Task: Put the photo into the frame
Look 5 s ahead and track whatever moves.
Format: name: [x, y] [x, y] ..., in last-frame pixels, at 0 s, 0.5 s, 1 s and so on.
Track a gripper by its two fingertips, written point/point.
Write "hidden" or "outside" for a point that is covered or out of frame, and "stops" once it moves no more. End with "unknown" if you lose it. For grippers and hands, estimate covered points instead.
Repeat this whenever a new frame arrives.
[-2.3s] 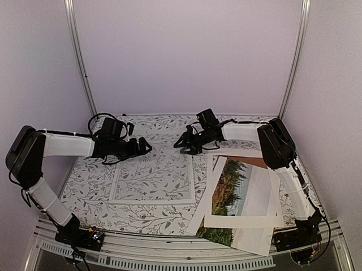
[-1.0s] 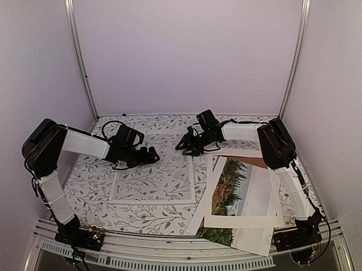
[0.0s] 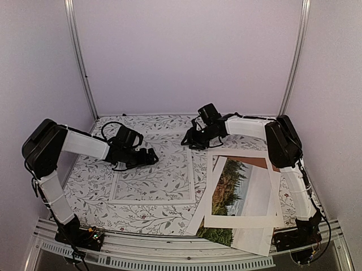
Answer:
robot's left gripper: [141, 164]/[158, 160] [142, 161]/[159, 158] [130, 141]/[148, 138] [123, 144]/[140, 141] [151, 153]/[167, 152] [193, 156]/[211, 158] [203, 169]/[221, 172] [202, 169]/[217, 172] [201, 165]/[215, 169] [199, 162]/[212, 166] [200, 161]/[208, 164]
robot's right gripper: [183, 144]/[190, 147] [187, 138]/[195, 141] [192, 147]/[203, 148] [219, 152]/[234, 152] [260, 151]/[275, 154] [265, 155]/[278, 159] [264, 158]/[277, 161] [265, 161]/[275, 164] [263, 160]/[271, 163] stops

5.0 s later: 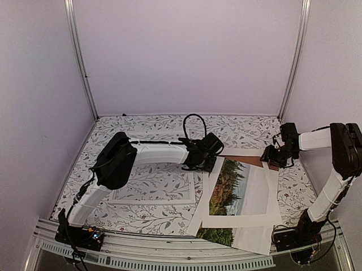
white mat board: [238, 183] [236, 183] [235, 183] [232, 184] [233, 185] [233, 186] [234, 186] [234, 186] [233, 187] stops
robot's right gripper: [261, 159]/[270, 163] [261, 158]/[271, 162] [261, 153]/[271, 157] [260, 149]/[270, 153] [258, 151]/[269, 155] [257, 152]/[268, 156] [257, 155]/[267, 159] [255, 150]/[265, 154] [252, 149]/[261, 154] [251, 150]/[258, 155] [251, 150]/[256, 155]

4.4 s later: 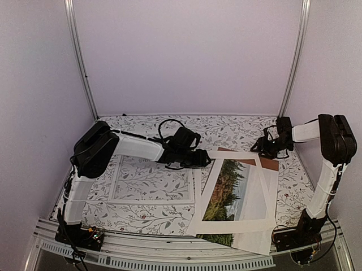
white mat board: [231, 188] [231, 188] [231, 189] [231, 189] [234, 182] [232, 162] [223, 134] [220, 124] [219, 123] [216, 127] [199, 136]
robot's left gripper: [198, 163]/[210, 162] [199, 163]/[210, 162] [198, 163]/[210, 162] [198, 163]/[209, 162] [196, 163]/[208, 162] [190, 145]/[205, 146] [166, 131]/[178, 132] [170, 129]/[179, 131] [180, 124]/[183, 125] [178, 132]/[179, 133] [170, 128]/[170, 128]
robot's right gripper: [252, 150]/[259, 155] [252, 150]/[257, 156] [253, 149]/[256, 154] [253, 153]/[256, 157] [255, 153]/[255, 153] [258, 115]/[258, 115] [245, 85]/[245, 85] [245, 73]/[245, 73] [244, 70]/[244, 70] [245, 77]/[245, 78] [241, 92]/[241, 92]

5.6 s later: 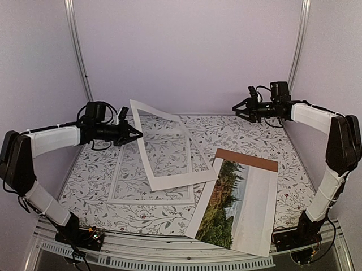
white mat board: [169, 150] [160, 159] [157, 162] [157, 161] [156, 160] [155, 159] [160, 157] [159, 156] [156, 154] [152, 154] [152, 156]
robot's left gripper: [142, 135]/[142, 135] [131, 153]/[131, 153] [127, 153]/[127, 153] [127, 153]/[128, 152] [127, 152]/[127, 152] [123, 153]/[123, 153] [130, 148]/[130, 148] [135, 136]/[135, 136] [131, 128]/[131, 128] [126, 133]/[126, 133] [125, 139]/[125, 139]
robot's right gripper: [233, 109]/[237, 114] [234, 121]/[238, 126] [233, 125]/[237, 129] [233, 125]/[237, 129] [233, 126]/[237, 131] [233, 128]/[237, 133] [233, 133]/[237, 137] [233, 135]/[237, 139] [233, 136]/[236, 140] stops

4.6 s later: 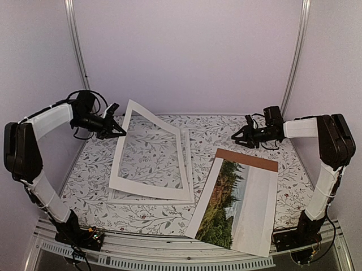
white mat board: [151, 154] [152, 156] [152, 158] [152, 159] [153, 161] stops
robot's left gripper: [125, 134]/[125, 134] [126, 139]/[126, 139] [125, 142]/[125, 142] [126, 148]/[126, 148] [126, 147]/[126, 147] [124, 146]/[124, 146] [126, 146]/[126, 146] [127, 147]/[128, 147] [123, 150]/[129, 147] [119, 150]/[126, 148] [116, 145]/[125, 143]
robot's right gripper: [232, 137]/[236, 142] [232, 139]/[236, 143] [232, 140]/[235, 144] [231, 142]/[235, 147] [231, 143]/[235, 148] [231, 144]/[234, 148] [231, 144]/[234, 148] [230, 144]/[234, 149] [230, 145]/[234, 149] [230, 145]/[233, 150] [231, 143]/[235, 147]

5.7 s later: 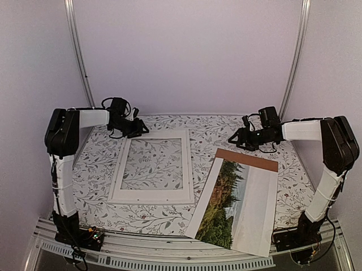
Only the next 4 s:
landscape photo: [238, 202] [238, 202] [238, 202] [238, 202] [238, 202] [238, 199] [237, 188] [235, 174] [234, 173]
brown backing board: [240, 191] [240, 191] [240, 191] [240, 191] [240, 191] [239, 188] [239, 179] [238, 168] [238, 168]
robot's left gripper: [141, 134]/[148, 132] [144, 137]/[151, 134] [142, 132]/[149, 129] [150, 131]/[158, 129] [182, 164]/[198, 169] [206, 182]/[222, 191] [212, 188]/[227, 195] [207, 171]/[222, 174] [200, 167]/[215, 170]
robot's right gripper: [229, 141]/[237, 146] [230, 147]/[238, 152] [233, 149]/[242, 153] [250, 156]/[261, 160] [262, 167]/[276, 174] [256, 175]/[269, 183] [252, 158]/[264, 166] [252, 146]/[263, 154] [258, 149]/[270, 156]

